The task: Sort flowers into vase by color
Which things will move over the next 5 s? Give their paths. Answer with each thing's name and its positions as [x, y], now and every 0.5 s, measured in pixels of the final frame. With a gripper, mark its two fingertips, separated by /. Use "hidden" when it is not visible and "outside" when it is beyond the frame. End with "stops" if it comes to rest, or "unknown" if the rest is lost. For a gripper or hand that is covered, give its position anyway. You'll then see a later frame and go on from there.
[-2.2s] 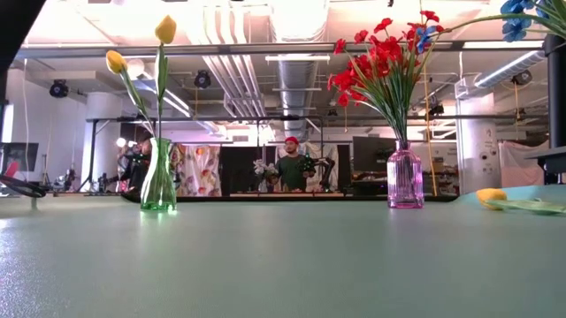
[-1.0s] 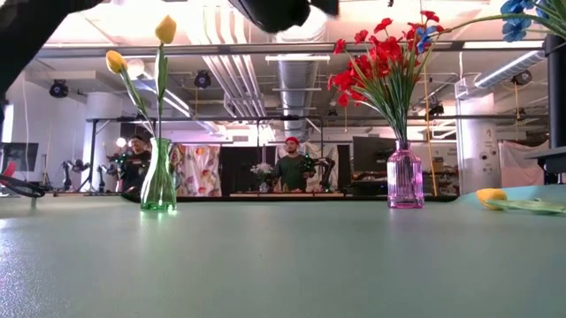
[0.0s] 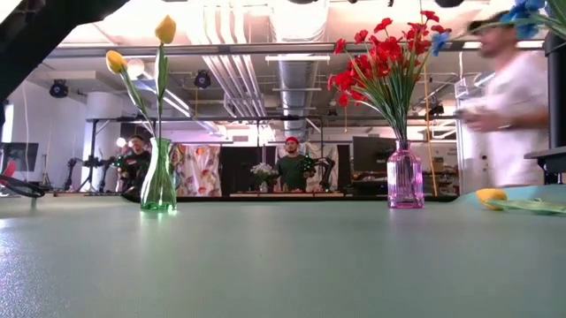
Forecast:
blue flower bunch: [532, 19] [540, 5] hidden hidden hidden hidden [546, 11] [541, 12] [532, 15] [524, 18] [524, 18]

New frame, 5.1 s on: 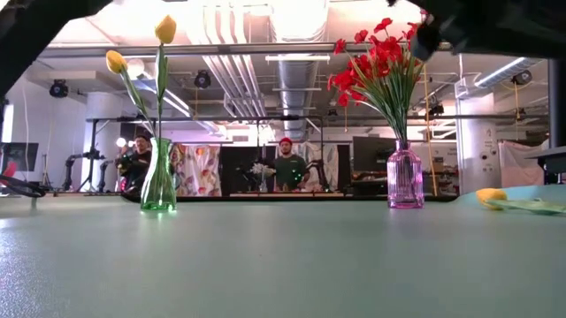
robot's right gripper: outside outside outside outside outside outside [464, 14]/[481, 30] [478, 38]/[495, 46] [478, 52]/[498, 57] [472, 77]/[493, 78] [469, 86]/[493, 87]

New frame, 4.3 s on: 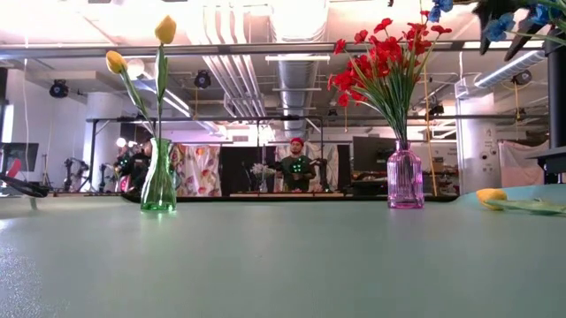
robot's right gripper: [476, 65]/[498, 68] [470, 87]/[490, 88] [472, 78]/[497, 80] [506, 91]/[534, 91] [520, 93]/[549, 93] [526, 118]/[555, 118] [523, 147]/[553, 149] [519, 160]/[554, 159] [522, 187]/[558, 185] [539, 208]/outside [544, 207]/[550, 207]

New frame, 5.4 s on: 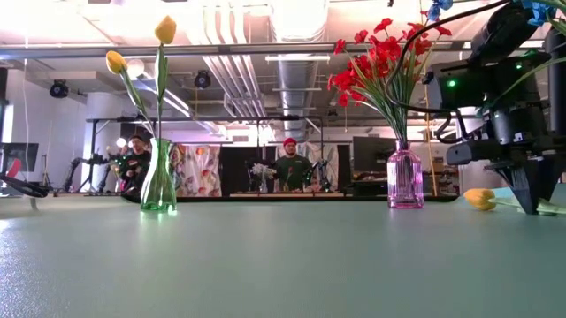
yellow tulip with pale green leaves: [518, 204] [512, 193] [477, 157] [441, 121] [408, 79] [375, 35] [360, 12] [348, 8] [345, 8] [350, 9] hidden
robot's right gripper: [545, 207]/[549, 207] [535, 196]/[537, 196] [513, 172]/[513, 172] [447, 133]/[447, 133] [380, 59]/[380, 60] outside outside outside outside outside outside

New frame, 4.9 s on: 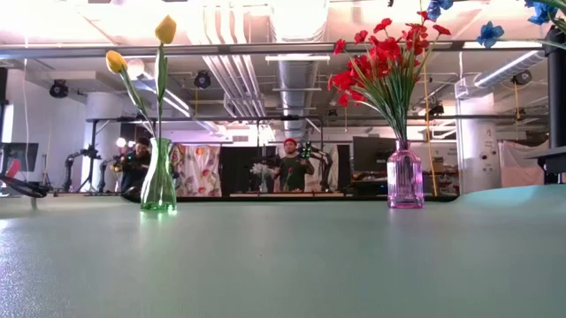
yellow tulip with pale green leaves: hidden [405, 35] [387, 25] [276, 17] [213, 28] [194, 39] [188, 42] [186, 45] [185, 49] [185, 49] [180, 44]
tall yellow tulip: [162, 84] [162, 84] [162, 84] [162, 84] [162, 84] [150, 89] [143, 92] [143, 95] stops
short yellow tulip: [137, 100] [137, 100] [137, 100] [137, 100] [137, 100] [137, 100] [138, 101] [150, 107] [164, 113] [156, 112] [156, 112]
robot's left gripper: outside outside outside outside outside [200, 38]/[200, 38] [186, 52]/[186, 52] [187, 56]/[187, 56] [187, 59]/[187, 59] [187, 59]/[187, 59] [184, 53]/[184, 53]

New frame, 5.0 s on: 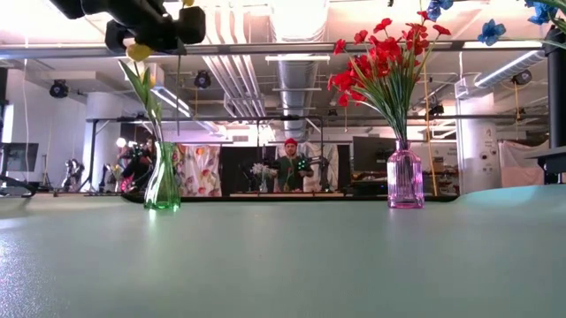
yellow tulip with pale green leaves: [180, 44] [179, 49] [178, 56] [177, 62] [177, 70] [185, 82] [194, 94] [199, 101] [198, 101] [197, 101] [193, 94]
green glass vase: [163, 179] [163, 179] [163, 179] [164, 179] [169, 179] [172, 179] stops
tall yellow tulip: [146, 96] [145, 96] [145, 98] [144, 101] [146, 102] [150, 96] [155, 90] [156, 87] [153, 90] stops
short yellow tulip: [156, 112] [156, 112] [156, 112] [157, 113] [165, 114] [167, 113] [169, 113] [170, 112] [169, 112] [168, 111] [176, 109]
robot's left gripper: [184, 53]/[184, 53] [182, 56]/[182, 56] [182, 65]/[182, 65] [180, 68]/[181, 68] [176, 73]/[184, 73] [182, 70]/[196, 68] [203, 58]/[219, 51] [200, 43]/[216, 36] [199, 44]/[217, 36] [190, 63]/[213, 50] [188, 65]/[210, 54]

